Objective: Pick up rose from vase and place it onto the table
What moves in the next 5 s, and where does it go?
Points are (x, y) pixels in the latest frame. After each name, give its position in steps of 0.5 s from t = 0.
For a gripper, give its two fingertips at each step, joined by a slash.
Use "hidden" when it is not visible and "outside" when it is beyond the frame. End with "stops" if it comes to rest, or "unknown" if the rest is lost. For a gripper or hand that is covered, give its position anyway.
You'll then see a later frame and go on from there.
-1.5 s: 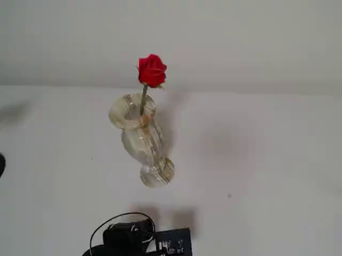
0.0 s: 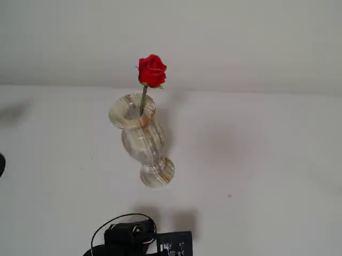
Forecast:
red rose with green stem: (148, 91) (148, 91) (148, 91) (148, 91) (151, 96) (147, 86) (166, 80) (203, 85) (221, 116) (226, 156) (222, 165)
black robot gripper: outside outside outside (169, 102)/(144, 98) (167, 96)/(155, 93) (158, 76)/(150, 74) (180, 56)/(171, 54) (226, 44)/(215, 41) (243, 90)/(235, 88) (240, 143)/(233, 141) (238, 152)/(223, 149)

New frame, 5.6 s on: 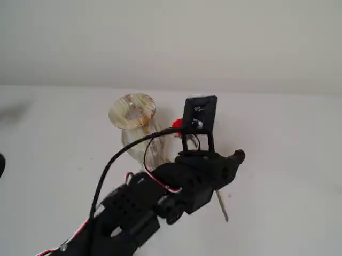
black robot gripper: (242, 153)/(206, 148) (246, 133)/(205, 132) (172, 93)/(162, 90) outside outside outside outside outside outside outside outside

